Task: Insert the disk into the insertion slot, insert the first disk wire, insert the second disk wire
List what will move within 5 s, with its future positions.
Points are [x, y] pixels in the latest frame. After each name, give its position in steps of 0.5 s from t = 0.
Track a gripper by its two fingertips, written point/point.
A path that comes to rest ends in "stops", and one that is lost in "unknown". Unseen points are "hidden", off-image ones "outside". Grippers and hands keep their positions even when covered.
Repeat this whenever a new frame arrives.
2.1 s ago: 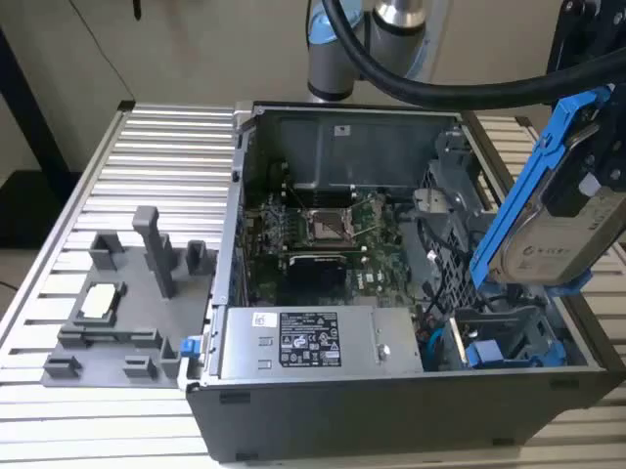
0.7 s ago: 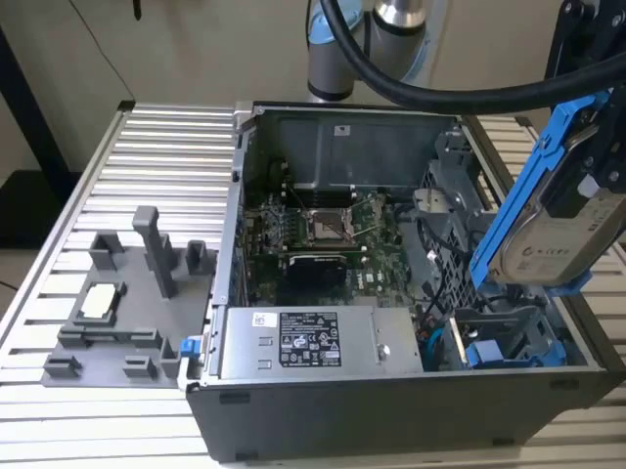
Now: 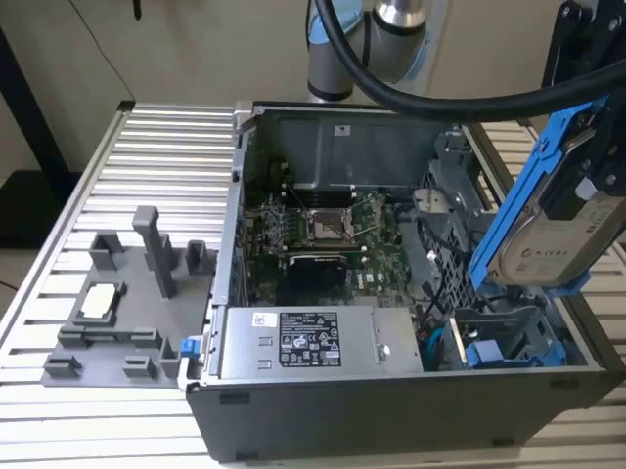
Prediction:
hard disk in blue caddy: [570, 208] [567, 214] [563, 220] [560, 225] [557, 230] [553, 236] [550, 243] [547, 249] [545, 254] [543, 260] [540, 266]
gripper: [524, 202]/[535, 221] [522, 208]/[532, 227] [517, 214]/[526, 232] [512, 220]/[522, 238] [513, 223]/[522, 242] [512, 229]/[521, 247] [509, 236]/[518, 254] [509, 240]/[518, 258] [509, 244]/[518, 262] [507, 247]/[517, 265] [505, 253]/[514, 271]

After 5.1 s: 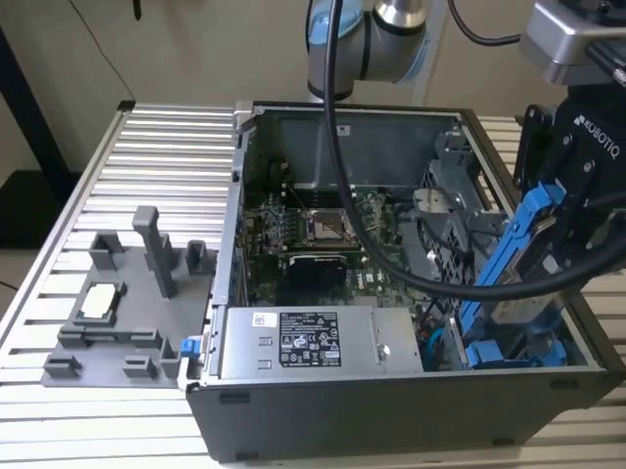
hard disk in blue caddy: [540, 268] [537, 274] [535, 278] [531, 282] [526, 289] [519, 302] [506, 323] [491, 346] stops
gripper: [504, 254]/[513, 272] [501, 260]/[510, 278] [498, 264]/[506, 281] [494, 263]/[502, 281] [490, 264]/[497, 282] [486, 268]/[493, 287] [485, 266]/[495, 289] [487, 260]/[497, 283] [489, 255]/[499, 278] [496, 253]/[506, 275] [505, 249]/[516, 272]

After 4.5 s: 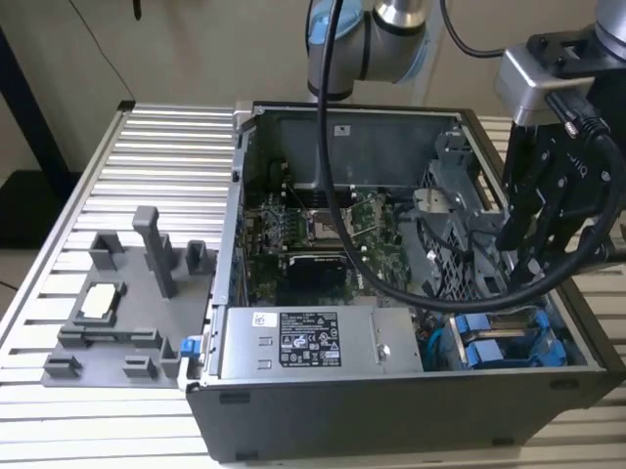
gripper: [496, 253]/[506, 275] [505, 249]/[516, 272] [515, 245]/[526, 268] [518, 240]/[530, 262] [520, 239]/[532, 260] [517, 243]/[530, 264] [517, 245]/[530, 266] [515, 246]/[529, 267] [513, 246]/[527, 266] stops

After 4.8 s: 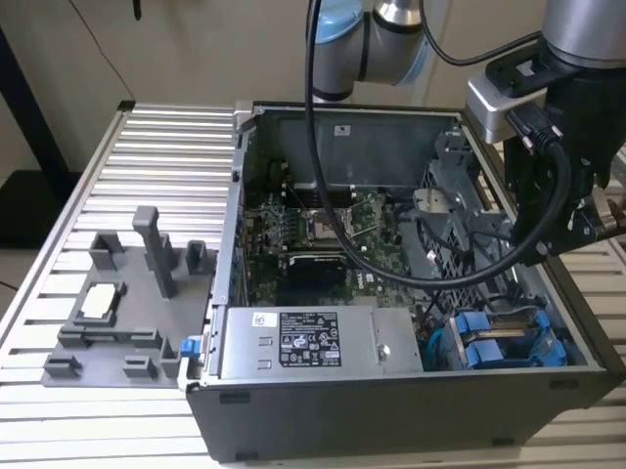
gripper: [515, 250]/[524, 263] [517, 253]/[521, 260] [517, 254]/[521, 260] [513, 257]/[517, 263] [512, 262]/[516, 269] [512, 268]/[516, 274] [513, 273]/[517, 279] [512, 276]/[516, 283] [512, 279]/[515, 286] stops

